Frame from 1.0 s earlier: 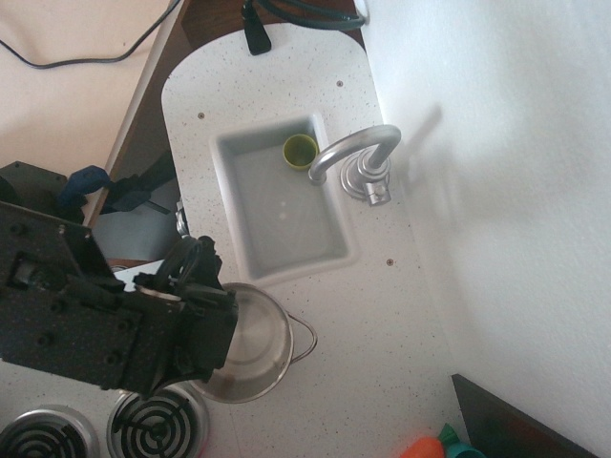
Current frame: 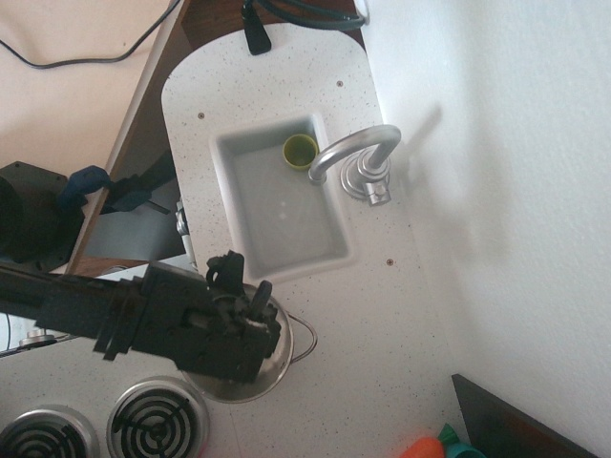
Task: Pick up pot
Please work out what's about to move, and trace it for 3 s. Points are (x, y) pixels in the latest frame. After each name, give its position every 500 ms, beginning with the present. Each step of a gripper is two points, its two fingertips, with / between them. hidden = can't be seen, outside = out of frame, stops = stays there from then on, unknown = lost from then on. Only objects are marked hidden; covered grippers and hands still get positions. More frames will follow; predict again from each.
steel pot: (235, 343) (219, 336) (215, 337) (210, 347) (208, 354) (210, 360) (211, 373)
black robot gripper: (232, 278)/(216, 346) (218, 271)/(205, 331) (224, 286)/(216, 322) (223, 299)/(218, 316) (221, 305)/(218, 319) (218, 301)/(214, 315) (224, 286)/(220, 303)

